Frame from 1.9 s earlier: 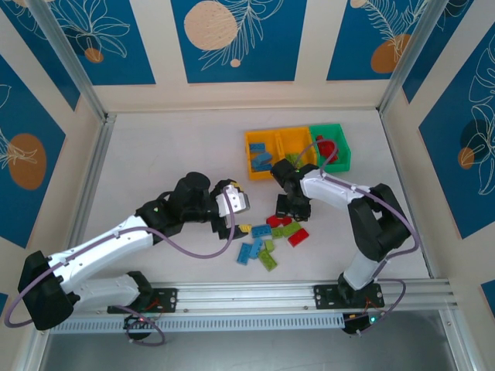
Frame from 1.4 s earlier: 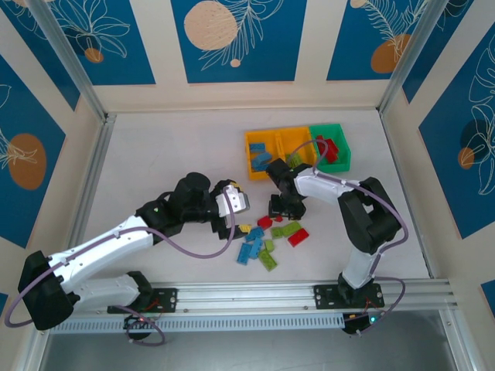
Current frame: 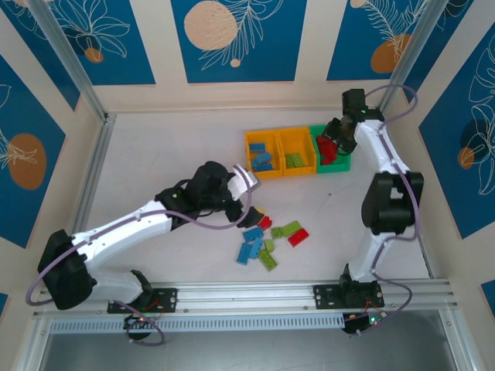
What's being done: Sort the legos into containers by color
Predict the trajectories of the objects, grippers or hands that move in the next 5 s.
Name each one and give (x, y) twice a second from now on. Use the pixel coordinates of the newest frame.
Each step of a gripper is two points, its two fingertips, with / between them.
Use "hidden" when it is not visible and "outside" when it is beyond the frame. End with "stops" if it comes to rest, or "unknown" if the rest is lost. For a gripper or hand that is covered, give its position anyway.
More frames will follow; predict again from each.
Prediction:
rounded red lego brick: (265, 223) (265, 223) hidden hidden (287, 178) hidden hidden (329, 145) stops
robot's left gripper: (247, 188)/(263, 212) (258, 201)/(274, 216) (260, 218)/(271, 229) (263, 216)/(267, 220) (286, 174)/(289, 181) (289, 175)/(292, 182) (283, 163)/(294, 190) (249, 177)/(266, 202) (243, 198)/(259, 217) (249, 218)/(263, 230) (247, 226)/(260, 236)
robot's right gripper: (327, 137)/(339, 145) (323, 171)/(340, 180) (323, 174)/(339, 184) (312, 175)/(327, 185) (284, 174)/(297, 187) (284, 176)/(290, 181) (309, 159)/(314, 164) (326, 133)/(338, 144) (327, 145)/(341, 158) (321, 165)/(335, 178) (316, 167)/(331, 179)

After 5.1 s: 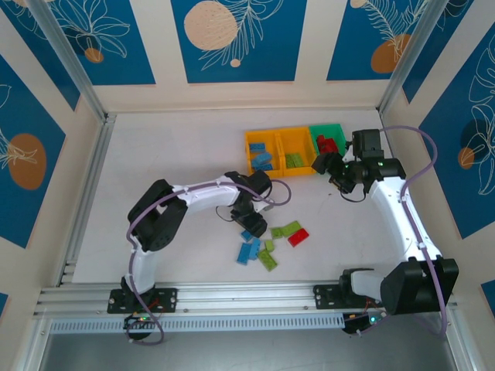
long red lego brick: (299, 237) (299, 237) (299, 237) (299, 237) (299, 237) (303, 223) (314, 189) (324, 154) (324, 143) stops
blue lego brick: (250, 233) (243, 225) hidden hidden (258, 148) stops
robot's left gripper: (246, 225)/(258, 234) (243, 218)/(249, 223) (257, 139)/(264, 142) (253, 127)/(265, 132) (233, 165)/(242, 181) (240, 191)/(244, 221) (244, 195)/(248, 224) (253, 190)/(259, 222) (244, 183)/(256, 213) (238, 211)/(254, 223) (237, 240)/(250, 251)
robot's right gripper: (315, 167)/(330, 180) (310, 168)/(325, 179) (302, 168)/(318, 179) (300, 178)/(316, 189) (289, 229)/(308, 239) (291, 237)/(306, 243) (301, 239)/(309, 243) (324, 160)/(331, 165) (322, 134)/(336, 141) (320, 138)/(335, 148) (320, 153)/(336, 163)

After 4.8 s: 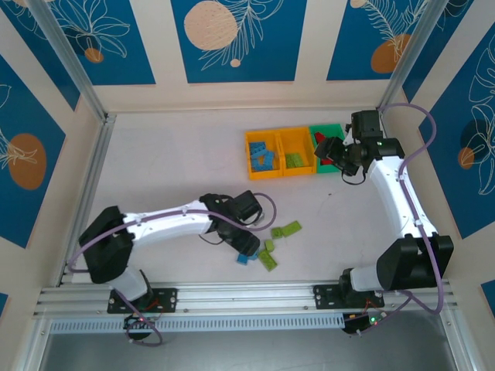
blue lego brick: (254, 249) (252, 241) (250, 233) (251, 196) (260, 152) (268, 158) stops
blue lego brick: (244, 254) (239, 251) (234, 248) stops
small green lego brick: (277, 233) (277, 233) (277, 233) (277, 233) (277, 233) (277, 233) (276, 233) (275, 231) (275, 224) hidden (288, 151)
robot's left gripper: (236, 238)/(251, 248) (247, 238)/(259, 249) (252, 240)/(257, 244) (250, 185)/(255, 187) (258, 136)/(265, 137) (247, 135)/(257, 137) (222, 173)/(231, 187) (220, 194)/(226, 214) (222, 189)/(230, 220) (222, 186)/(234, 215) (223, 186)/(236, 214)
robot's right gripper: (320, 153)/(336, 163) (321, 153)/(337, 163) (321, 154)/(337, 164) (295, 175)/(311, 183) (277, 198)/(294, 205) (278, 209)/(296, 215) (270, 232)/(288, 235) (271, 232)/(279, 231) (287, 189)/(295, 191) (292, 137)/(305, 141) (293, 181)/(310, 187)

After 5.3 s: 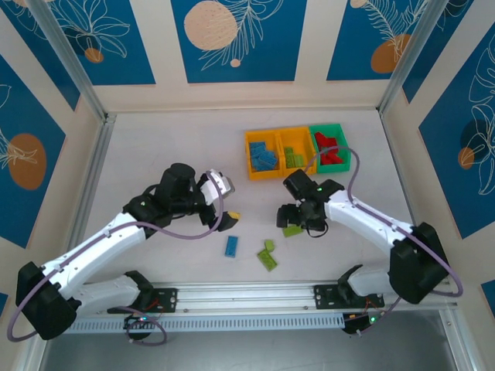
long green lego brick: (292, 230) (292, 230) hidden hidden (299, 148) stops
small green lego brick: (269, 245) (269, 245) (269, 245) (269, 245) (269, 245) (269, 245) (269, 245) (269, 245) hidden (294, 142) (296, 145)
robot's left gripper: (226, 188)/(239, 215) (227, 189)/(239, 216) (230, 197)/(239, 225) (236, 199)/(246, 228) (234, 195)/(246, 223) (226, 196)/(238, 225) (226, 202)/(236, 232) (226, 204)/(236, 234) (238, 192)/(251, 220) (239, 183)/(256, 208) (230, 191)/(243, 221)
robot's right gripper: (284, 223)/(309, 225) (281, 235)/(304, 232) (284, 231)/(300, 229) (296, 155)/(311, 160) (292, 141)/(313, 148) (274, 216)/(296, 218) (261, 245)/(278, 244) (271, 238)/(277, 238) (304, 160)/(310, 162) (293, 131)/(307, 136) (284, 182)/(302, 184)

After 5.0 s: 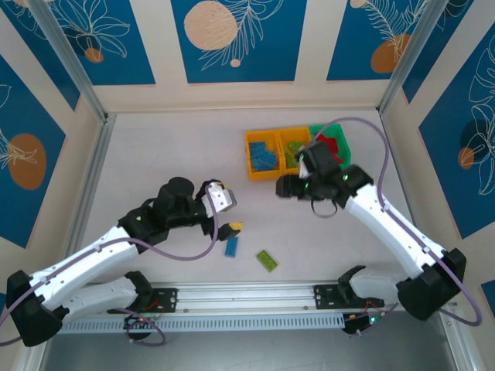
blue lego brick: (231, 247) (231, 247) (231, 247) (231, 247) (231, 247) (231, 247) (230, 247) (230, 240) (258, 162) (265, 158) (265, 158)
long green lego brick: (267, 260) (268, 260) (269, 260) (290, 192) (299, 151) stops
robot's left gripper: (230, 192)/(241, 223) (224, 213)/(229, 245) (224, 214)/(228, 246) (227, 201)/(238, 230) (221, 194)/(241, 216) (219, 220)/(242, 227) (226, 238)/(242, 243) (230, 234)/(237, 237) (256, 152)/(263, 154) (257, 132)/(269, 133) (230, 127)/(245, 130)
robot's right gripper: (282, 188)/(300, 189) (261, 260)/(281, 250) (264, 259)/(272, 255) (288, 185)/(296, 186) (293, 140)/(308, 144) (306, 151)/(325, 157) (309, 165)/(330, 171) (302, 168)/(322, 175) (272, 194)/(290, 201) (273, 193)/(291, 200) (305, 176)/(324, 184)

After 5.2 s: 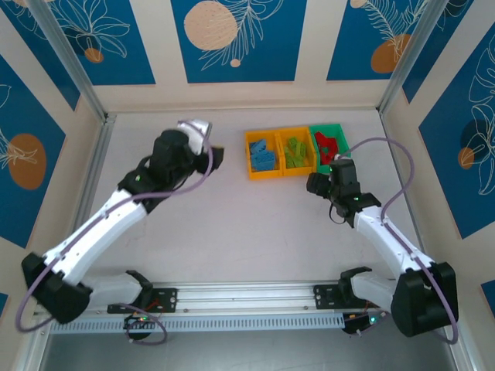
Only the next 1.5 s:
robot's left gripper: (202, 142)/(219, 147) (146, 187)/(172, 190) (148, 186)/(174, 188) unknown
robot's right gripper: (315, 179)/(337, 184) (317, 175)/(339, 177) (316, 171)/(341, 173) unknown

